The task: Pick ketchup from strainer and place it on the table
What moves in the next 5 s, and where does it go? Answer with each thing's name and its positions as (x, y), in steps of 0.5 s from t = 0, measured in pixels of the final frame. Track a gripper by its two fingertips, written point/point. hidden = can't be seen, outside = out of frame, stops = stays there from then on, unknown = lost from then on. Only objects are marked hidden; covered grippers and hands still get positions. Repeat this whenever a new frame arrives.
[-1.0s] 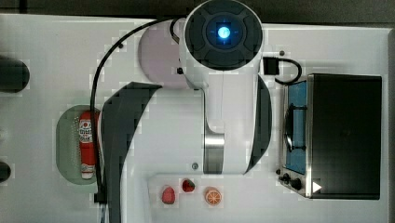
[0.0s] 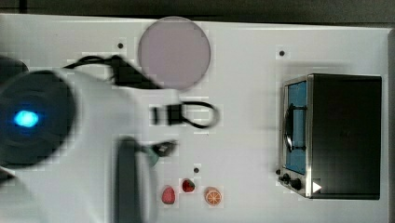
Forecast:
red ketchup bottle: hidden (90, 142) (90, 142) (90, 142) (90, 142) (90, 142) (85, 140) (72, 134) (59, 128) (103, 94) hidden
gripper: (158, 137)/(123, 111) (93, 153)/(57, 140) (71, 157)/(35, 150) (87, 156)/(56, 156) (92, 156)/(64, 155) (98, 146)/(71, 145) (96, 142)/(78, 140) (91, 147)/(72, 143) (65, 134)/(41, 127) (119, 97)/(95, 90) (224, 83)/(203, 75)

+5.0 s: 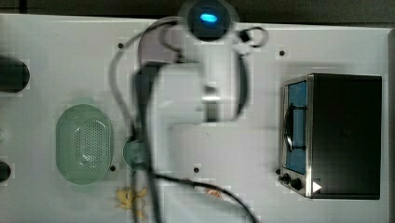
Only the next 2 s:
gripper: (217, 82)/(196, 75) (246, 103)/(228, 95) (218, 121)/(201, 115) (214, 123)/(192, 117) (227, 114)/(201, 105)

